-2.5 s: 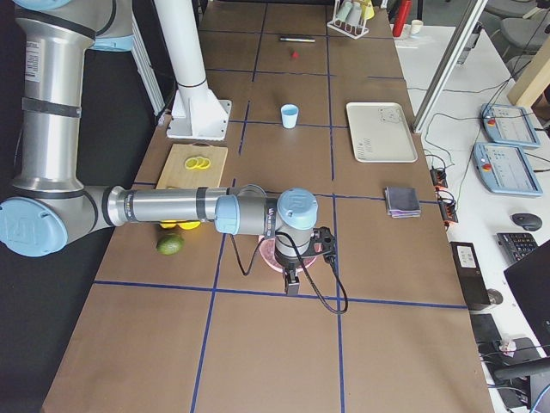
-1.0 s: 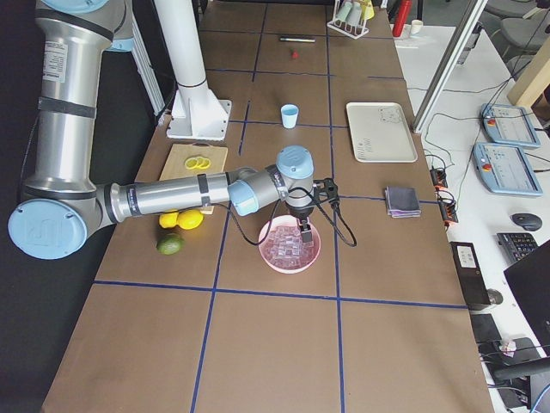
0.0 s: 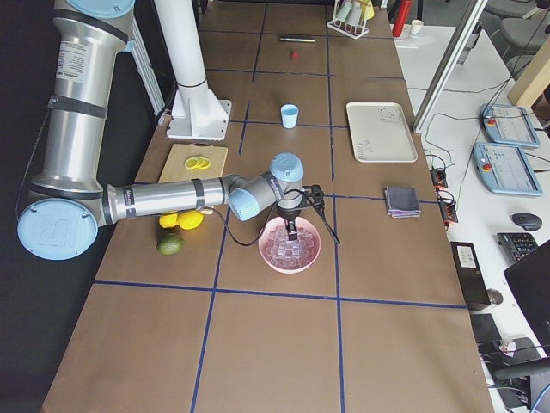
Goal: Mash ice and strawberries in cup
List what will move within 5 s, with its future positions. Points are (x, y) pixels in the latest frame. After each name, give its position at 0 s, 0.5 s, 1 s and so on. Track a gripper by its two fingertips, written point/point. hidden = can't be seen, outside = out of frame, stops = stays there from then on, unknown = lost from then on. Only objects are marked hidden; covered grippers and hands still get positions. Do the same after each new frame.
clear ice cube: (290, 242) (290, 242) (290, 242) (290, 242) (290, 242) (299, 220) (309, 190) (318, 151) (309, 134) (300, 118) (292, 103)
robot's right gripper: (289, 220)/(292, 238) (286, 226)/(289, 243) (286, 231)/(289, 245) (286, 234)/(288, 245) (287, 236)/(288, 243) (290, 227)/(291, 232) (308, 188)/(309, 193) (315, 147)/(316, 151) (304, 118)/(304, 122) (294, 103)/(294, 106) (291, 103)/(291, 106)

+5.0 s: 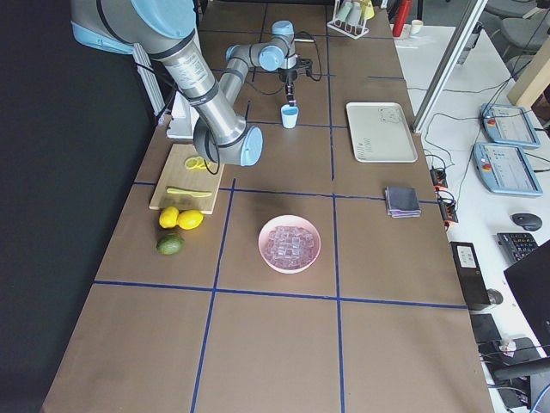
robot's right gripper: (292, 103)/(292, 106) (290, 103)/(290, 107) (289, 96)/(290, 107) (291, 95)/(292, 108) (301, 123)/(305, 138) (302, 167)/(309, 185) (284, 205)/(291, 225) (275, 227)/(280, 246) (276, 238)/(279, 254) (276, 242)/(279, 256) (278, 246)/(280, 257)

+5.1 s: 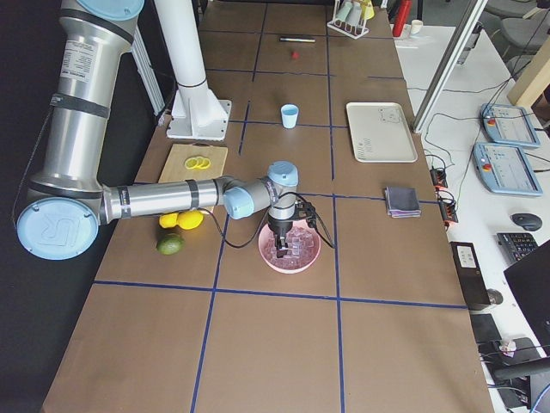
clear ice cube: (283, 254) (285, 251) (292, 222) (302, 176) (310, 133) (299, 113) (291, 97) hidden hidden hidden hidden
robot's right gripper: (278, 246)/(280, 257) (280, 250)/(281, 256) (289, 232)/(290, 237) (310, 185)/(311, 189) (307, 128)/(307, 132) (294, 103)/(294, 106) (290, 98)/(289, 101) (289, 102)/(288, 105) (290, 101)/(288, 109) (294, 96)/(292, 109) (304, 125)/(307, 139)

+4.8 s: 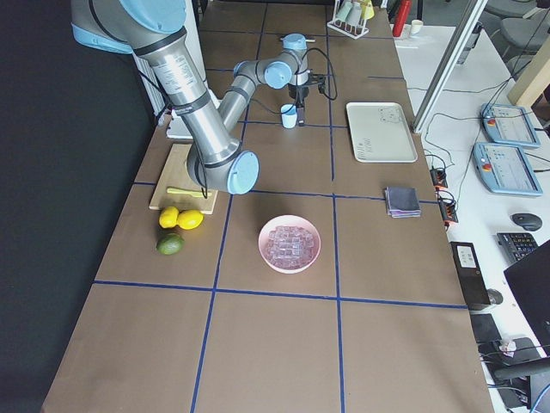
clear ice cube: (300, 253) (300, 253) (300, 253) (300, 253) (300, 253) (300, 253) (300, 252) (300, 248) (303, 226) (314, 195) (315, 157)
robot's right gripper: (301, 112)/(301, 126) (307, 152)/(313, 168) (297, 200)/(306, 219) (293, 235)/(299, 253) (292, 244)/(298, 260) (293, 243)/(298, 258) (294, 245)/(298, 257) (295, 247)/(297, 253) (298, 225)/(301, 230) (309, 194)/(311, 199) (318, 151)/(320, 156)

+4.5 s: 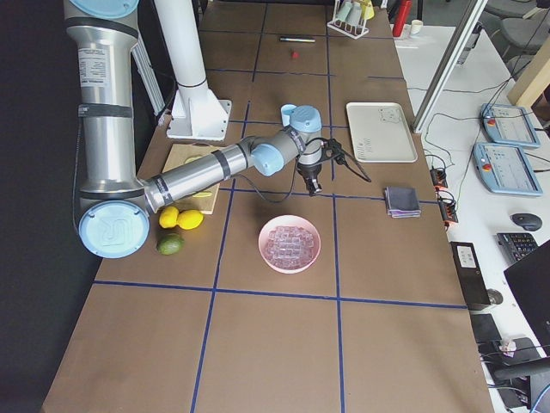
clear ice cube: (315, 192) (315, 153) (314, 116) (305, 108) (296, 102) (290, 107) hidden hidden hidden hidden hidden
robot's right gripper: (310, 191)/(312, 196) (318, 148)/(320, 152) (309, 115)/(311, 118) (301, 97)/(301, 100) (295, 103)/(296, 106) (289, 106)/(290, 109) (287, 105)/(287, 112) (296, 99)/(297, 112) (326, 118)/(330, 133) (339, 162)/(351, 181) (319, 225)/(333, 250)

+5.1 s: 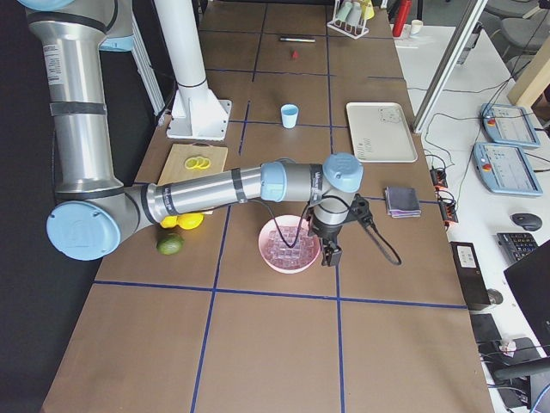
red strawberry: (294, 54) (294, 54) (294, 54) (294, 54) (294, 54) (294, 54) (294, 54) (297, 56) (304, 60) (298, 77) (292, 93)
robot's left gripper: outside outside (310, 19)/(307, 26) (302, 39)/(300, 46) (296, 49)/(294, 56) (295, 51)/(294, 58) (294, 54)/(294, 57) (297, 55)/(296, 58) (304, 60)/(304, 63) (298, 77)/(298, 80) (288, 94)/(289, 98)
robot's right gripper: (311, 236)/(324, 263) (280, 266)/(287, 297) (284, 266)/(290, 296) (284, 266)/(290, 296) (283, 266)/(289, 297) stops

